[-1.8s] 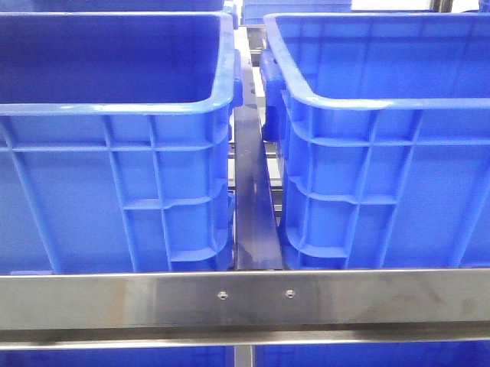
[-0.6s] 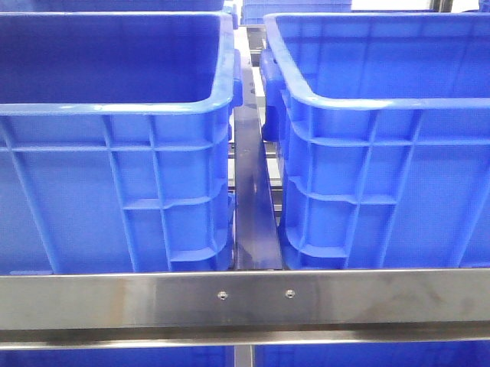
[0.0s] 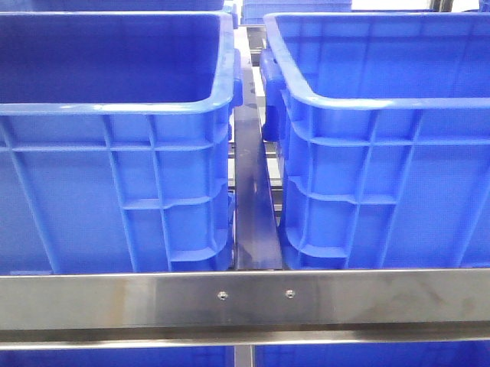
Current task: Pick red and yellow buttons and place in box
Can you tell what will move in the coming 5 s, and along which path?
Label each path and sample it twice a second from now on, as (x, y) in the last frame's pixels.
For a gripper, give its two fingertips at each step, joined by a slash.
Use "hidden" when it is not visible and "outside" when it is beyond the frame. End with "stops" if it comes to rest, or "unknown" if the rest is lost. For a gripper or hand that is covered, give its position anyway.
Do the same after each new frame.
yellow push button: hidden hidden hidden hidden (47, 45) (132, 2) (217, 18) (252, 25) stops
left gripper: outside outside (2, 149)/(31, 142) (5, 149)/(28, 142) (54, 77)/(41, 61) outside (282, 17)/(247, 20) stops

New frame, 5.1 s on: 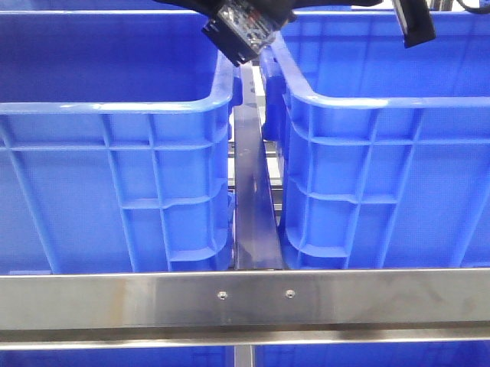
yellow push button: (253, 23) (312, 13) (372, 4) (429, 22) (411, 61) (401, 87) (398, 109) (396, 114) stops
left gripper: (283, 15)/(247, 18) (288, 8)/(246, 29) (294, 1)/(245, 39) (298, 0)/(249, 38) (299, 0)/(250, 36) (299, 0)/(250, 35) (299, 0)/(250, 34) (299, 0)/(250, 34) (301, 0)/(250, 34) (284, 9)/(258, 26) (220, 21)/(204, 32)
right gripper: (277, 3)/(274, 0) outside outside (430, 0)/(456, 0) (392, 34)/(428, 34) (374, 62)/(416, 65) (364, 87)/(411, 94) (359, 79)/(403, 83) (411, 37)/(453, 36) outside outside

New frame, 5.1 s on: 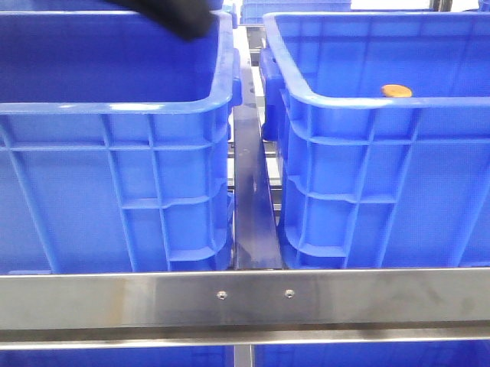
red push button: hidden hidden hidden hidden (91, 93) (197, 20) (268, 16) (269, 17) (269, 17) (271, 15) (316, 6)
left gripper: (205, 23)/(190, 34) (51, 74)/(104, 64) (25, 123)/(90, 116) (49, 146)/(81, 139) (85, 105)/(94, 102) (211, 21)/(185, 42) (284, 14)/(261, 43) (285, 15)/(263, 46) (286, 15)/(263, 46) (291, 11)/(266, 44) (269, 2)/(229, 9)
right gripper: outside outside outside outside outside outside outside (349, 3)/(354, 0) (305, 11)/(311, 0) (294, 0)/(296, 0) (336, 0)/(338, 0)

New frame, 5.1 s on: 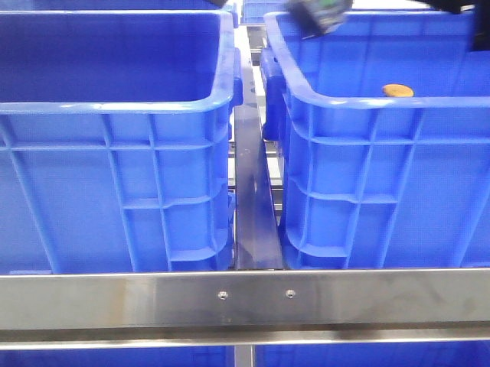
red push button: (325, 5) (483, 11) (482, 46) (482, 73) hidden hidden hidden hidden (464, 114) stops
left gripper: (264, 0)/(221, 2) (264, 0)/(221, 2) (264, 0)/(222, 1) (264, 0)/(223, 0) (264, 0)/(223, 0) (264, 0)/(223, 0) outside outside outside outside (108, 2)/(117, 0)
right gripper: (345, 0)/(346, 0) outside outside (476, 44)/(488, 47) (460, 67)/(488, 73) (444, 90)/(487, 99) outside outside outside outside outside

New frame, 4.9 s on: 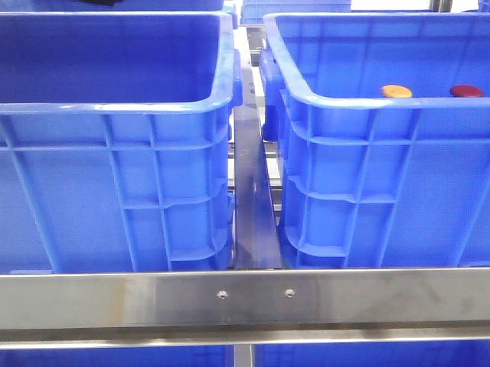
left gripper: (115, 2)/(122, 0) (83, 3)/(94, 0) (94, 31)/(104, 20) (104, 55)/(115, 40) outside outside outside outside outside outside outside

